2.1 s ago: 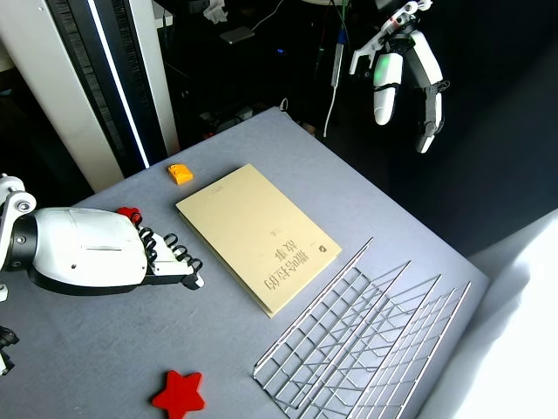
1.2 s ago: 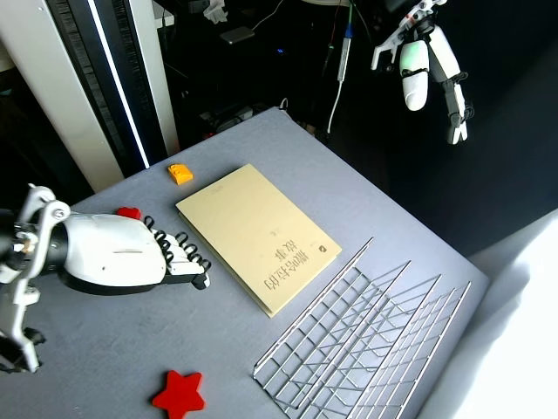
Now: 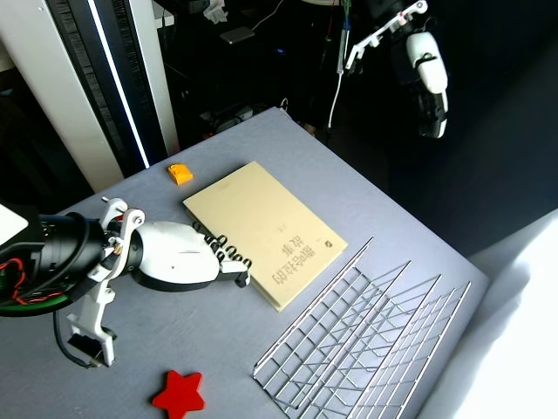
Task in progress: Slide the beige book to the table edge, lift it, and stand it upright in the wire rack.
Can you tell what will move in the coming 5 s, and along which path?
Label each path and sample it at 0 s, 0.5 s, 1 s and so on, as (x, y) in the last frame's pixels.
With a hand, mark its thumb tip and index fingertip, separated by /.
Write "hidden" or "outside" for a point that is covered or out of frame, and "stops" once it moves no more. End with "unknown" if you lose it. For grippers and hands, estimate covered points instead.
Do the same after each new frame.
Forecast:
beige book: (264, 233) (281, 220) (296, 207) (308, 196) (316, 188) (325, 180) (332, 174) (336, 169) stops
left robot hand: (199, 237)/(226, 251) (221, 224)/(247, 239) (243, 207)/(265, 222) (260, 192)/(280, 206) (270, 182)/(290, 195) (281, 171)/(300, 184) (289, 164)/(308, 176) (296, 159)/(315, 171) (297, 158)/(316, 170) (295, 166)/(314, 177) (291, 177)/(311, 187)
right robot hand: (439, 91)/(436, 136) (422, 103)/(421, 143) (418, 111)/(414, 145) (411, 118)/(410, 147) (393, 126)/(411, 151) (382, 134)/(407, 157) (382, 138)/(406, 160) (385, 137)/(409, 160) (385, 139)/(409, 161) (384, 147)/(408, 167) (381, 155)/(407, 175)

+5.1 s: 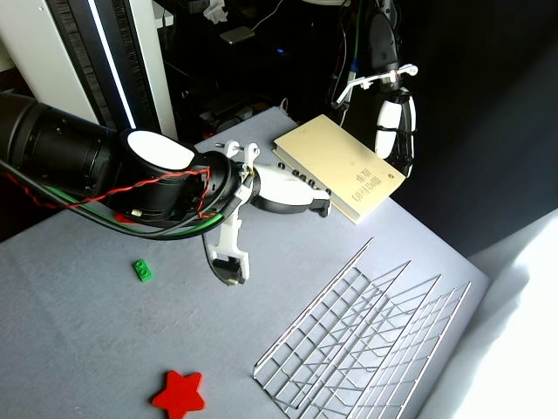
beige book: (338, 168) (338, 168) (338, 168) (338, 168) (338, 168) (336, 167) (341, 165) (350, 161) (358, 158) (402, 151) (453, 133)
left robot hand: (290, 179)/(310, 189) (273, 191)/(301, 205) (255, 202)/(292, 220) (242, 207)/(286, 228) (243, 199)/(289, 223) (236, 185)/(283, 208) (214, 181)/(263, 202) (188, 186)/(240, 206) (162, 191)/(216, 211) (124, 202)/(190, 237) (93, 205)/(168, 253)
right robot hand: (381, 157)/(406, 176) (379, 163)/(404, 182) (376, 169)/(402, 188) (374, 172)/(399, 192) (371, 174)/(395, 192) (368, 174)/(391, 191) (372, 171)/(396, 186) (380, 166)/(405, 178) (387, 161)/(415, 171) (427, 141)/(454, 144) (471, 108)/(498, 107)

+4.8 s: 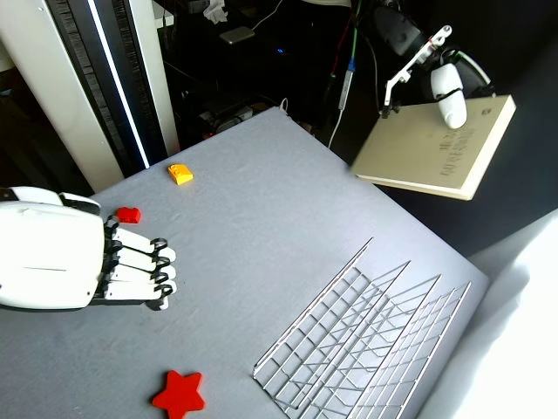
beige book: (434, 147) (482, 112) (499, 79) (500, 70) (458, 89) (432, 118) (387, 152) (400, 168) (404, 192) (401, 213) (392, 228)
left robot hand: (99, 209)/(173, 255) (83, 199)/(160, 251) (77, 240)/(137, 311) (77, 237)/(140, 306) (82, 262)/(138, 344) (104, 271)/(155, 360) (131, 260)/(181, 349) (138, 263)/(184, 354) (143, 266)/(189, 355) (151, 260)/(197, 348) (154, 259)/(199, 347)
right robot hand: (456, 127)/(481, 125) (494, 79)/(522, 79) (507, 26)/(542, 38) (505, 2)/(540, 17) (461, 39)/(497, 75) (432, 84)/(472, 115) (385, 130)/(422, 157) (394, 150)/(431, 174) (395, 172)/(434, 197) (393, 188)/(431, 218) (385, 199)/(416, 236)

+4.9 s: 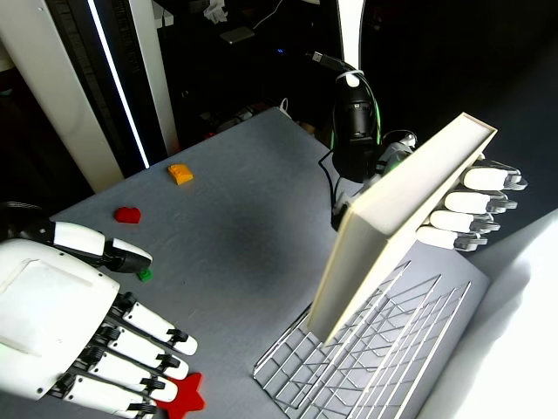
beige book: (394, 225) (385, 238) (375, 251) (373, 256) (363, 259) (361, 259) (361, 260) (358, 262) stops
left robot hand: (152, 260)/(197, 348) (161, 255)/(207, 340) (170, 250)/(218, 331) (186, 241)/(234, 317) (189, 245)/(236, 321) (192, 247)/(238, 323) (193, 247)/(238, 324) (194, 246)/(238, 324) (195, 246)/(239, 323) (195, 245)/(242, 322) (193, 241)/(237, 319)
right robot hand: (386, 197)/(418, 234) (379, 207)/(407, 245) (372, 216)/(396, 256) (374, 221)/(397, 260) (364, 224)/(388, 264) (361, 225)/(385, 264) (369, 214)/(397, 266) (407, 159)/(457, 274) (446, 89)/(517, 225) (495, 19)/(556, 135) (393, 79)/(474, 129)

